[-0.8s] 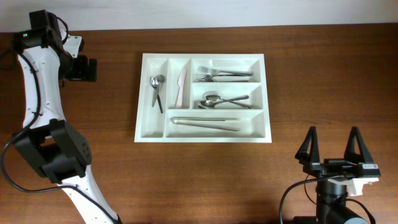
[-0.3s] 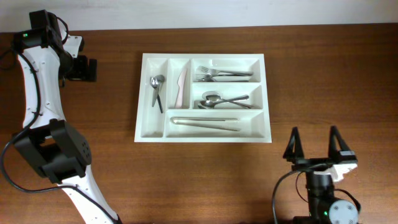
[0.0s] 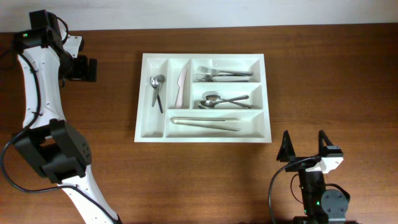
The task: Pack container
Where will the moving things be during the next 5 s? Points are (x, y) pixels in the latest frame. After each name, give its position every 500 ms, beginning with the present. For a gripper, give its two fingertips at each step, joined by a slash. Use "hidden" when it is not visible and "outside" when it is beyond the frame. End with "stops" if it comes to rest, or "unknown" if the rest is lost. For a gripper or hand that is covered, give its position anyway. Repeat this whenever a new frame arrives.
robot's left gripper: (65, 77)/(96, 78) (65, 77)/(96, 78) (65, 77)/(96, 78) (65, 77)/(96, 78) (73, 55)/(108, 60) (87, 43)/(128, 57) (92, 60)/(137, 72) (99, 117)/(137, 122) (95, 133)/(133, 136) (92, 134)/(130, 135) (104, 142)/(137, 143)

